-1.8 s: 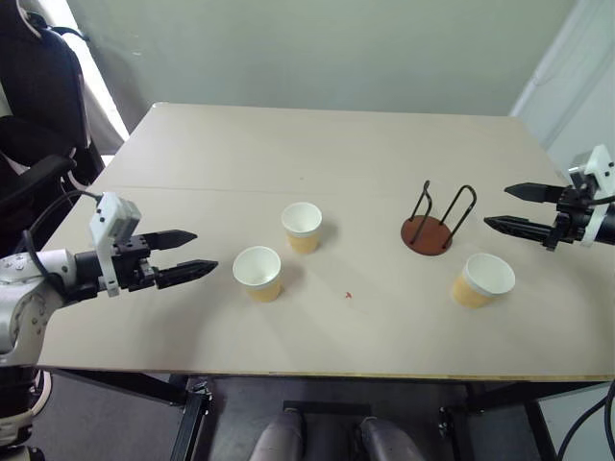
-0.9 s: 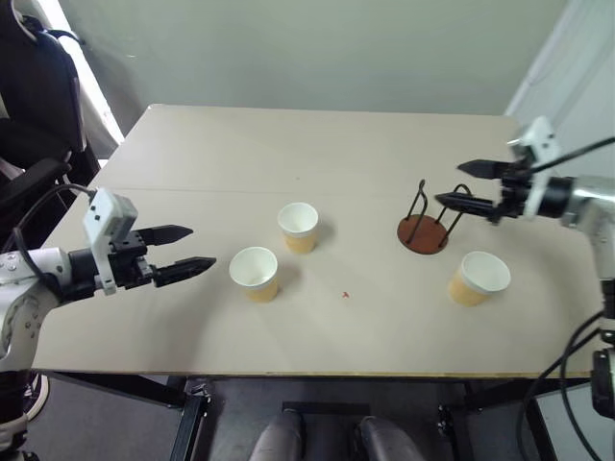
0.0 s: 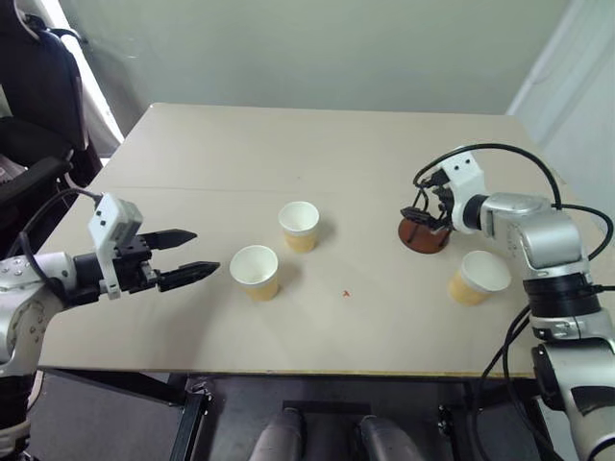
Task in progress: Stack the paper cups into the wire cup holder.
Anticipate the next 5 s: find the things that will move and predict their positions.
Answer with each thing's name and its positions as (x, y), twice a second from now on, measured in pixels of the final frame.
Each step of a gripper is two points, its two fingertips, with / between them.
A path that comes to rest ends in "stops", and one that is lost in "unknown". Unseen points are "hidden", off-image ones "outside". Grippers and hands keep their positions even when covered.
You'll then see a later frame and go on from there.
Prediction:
wire cup holder with wooden base: (431, 220) (436, 209) (377, 230) (352, 278) (347, 280) (351, 281) stops
yellow and white paper cup: (480, 279) (480, 279) (480, 279) (480, 279) (480, 279) (480, 279) (485, 280) (477, 277) (479, 277) (476, 274) (411, 223)
left gripper: (198, 234)/(221, 264) (197, 239)/(220, 268) (199, 233)/(222, 263) (199, 242)/(222, 272) (194, 244)/(219, 275) (191, 244)/(216, 275) (220, 212)/(232, 260) (250, 212)/(253, 274) (247, 219)/(251, 284) stops
right gripper: (420, 183)/(400, 211) (416, 205)/(421, 218) (375, 233)/(374, 239) (358, 287)/(363, 295) (353, 293)/(357, 302) (347, 270)/(375, 320) (446, 227)/(460, 282) (475, 242)/(481, 291) (471, 259)/(478, 306) (473, 275)/(470, 293) (428, 224)/(416, 246)

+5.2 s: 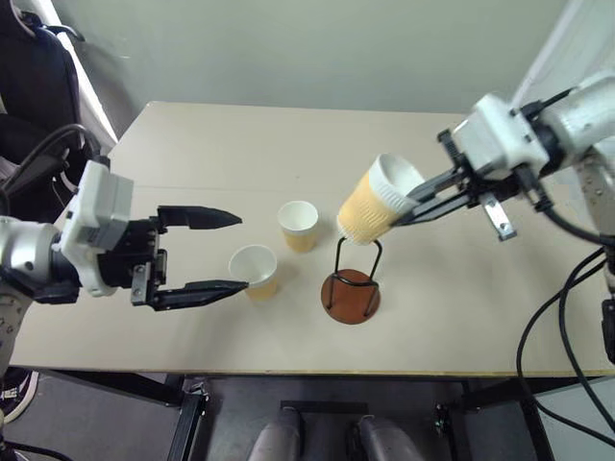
yellow and white paper cup: (380, 199) (369, 231) (362, 251) (351, 270) (339, 278) (341, 278) (342, 279) (347, 278) stops
yellow and white paper cup: (255, 272) (250, 273) (249, 273) (250, 274) (244, 275) (247, 276) (246, 270) (324, 197) (350, 220) (347, 242) (356, 272)
left gripper: (243, 221)/(250, 284) (240, 230)/(247, 291) (234, 243)/(239, 302) (225, 260)/(228, 315) (234, 262)/(231, 312) (248, 260)/(243, 305) (246, 277)/(247, 291) (310, 203)/(318, 218) (337, 224)/(341, 240) (335, 248)/(335, 261) (347, 254)/(319, 283)
right gripper: (406, 197)/(390, 225) (384, 232)/(377, 253) (429, 224)/(427, 256) (508, 194)/(512, 247) (536, 189)/(549, 257) (532, 187)/(552, 264) (530, 187)/(548, 264) (544, 175)/(558, 253) (550, 177)/(558, 256) (544, 185)/(548, 263) (545, 188)/(548, 267)

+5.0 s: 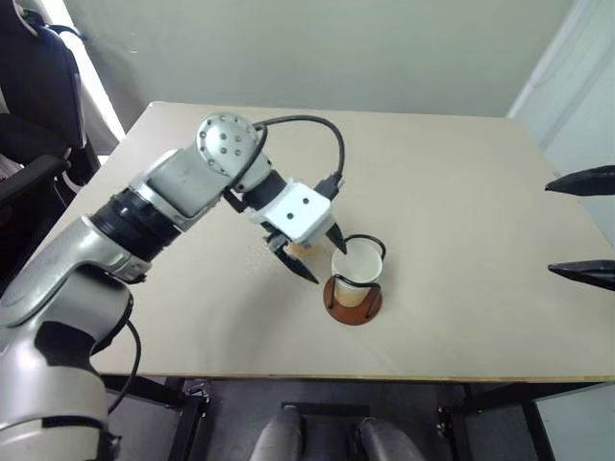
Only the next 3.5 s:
yellow and white paper cup: (303, 230) (304, 229) (304, 229) (318, 196) (378, 211) (359, 239) (358, 251) (357, 268)
left gripper: (347, 254)/(319, 283) (313, 190)/(304, 232) (308, 225)/(302, 249) (315, 199)/(318, 210) (361, 210)/(367, 232) (351, 246)/(351, 260) (357, 254)/(346, 269) (370, 136)/(353, 199)
right gripper: (545, 188)/(548, 267) (546, 183)/(547, 261) (538, 194)/(538, 270) (545, 192)/(543, 270) (548, 190)/(545, 269) (548, 195)/(544, 273) (548, 195)/(543, 274) (523, 206)/(521, 278)

